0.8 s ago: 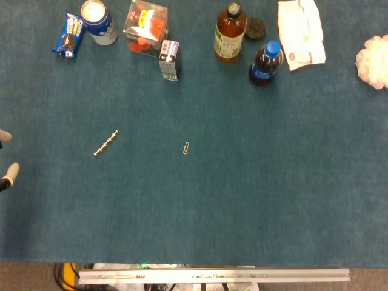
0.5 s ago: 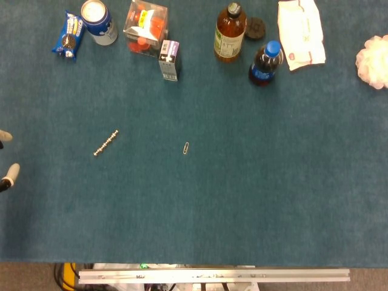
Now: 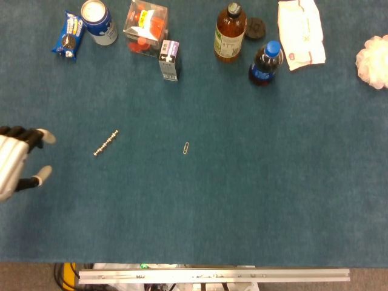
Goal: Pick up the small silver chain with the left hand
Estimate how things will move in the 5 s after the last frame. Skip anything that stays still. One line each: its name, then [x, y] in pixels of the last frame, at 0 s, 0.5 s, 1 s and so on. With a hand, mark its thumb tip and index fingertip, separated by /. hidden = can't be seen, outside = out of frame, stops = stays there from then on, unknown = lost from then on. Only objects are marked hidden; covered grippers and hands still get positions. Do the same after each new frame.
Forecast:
small silver chain: [106, 143] [106, 143] [106, 143] [106, 143] [106, 142] [104, 141] [99, 139] [98, 138] [94, 134] stops
left robot hand: [50, 167]/[54, 141] [89, 159]/[100, 138] [107, 150]/[116, 128] [105, 156]/[110, 149] [97, 159]/[103, 151] [90, 160]/[96, 150] [82, 156]/[89, 145] [82, 159]/[88, 148] [74, 146]/[81, 134] [90, 141]/[95, 129] [99, 141]/[104, 131]

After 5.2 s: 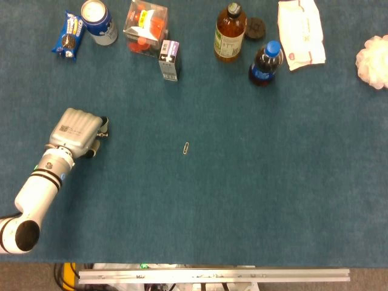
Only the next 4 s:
small silver chain: [92, 135] [90, 138] [90, 138] [90, 138] [90, 138] [90, 137] [90, 138] [95, 138] [133, 148]
left robot hand: [98, 141]/[103, 132] [99, 140]/[101, 133] [99, 143]/[98, 136] [101, 142]/[99, 135] [101, 142]/[100, 136] [100, 141]/[99, 135] [101, 140]/[99, 135] [107, 139]/[103, 134] [147, 152]/[144, 145]

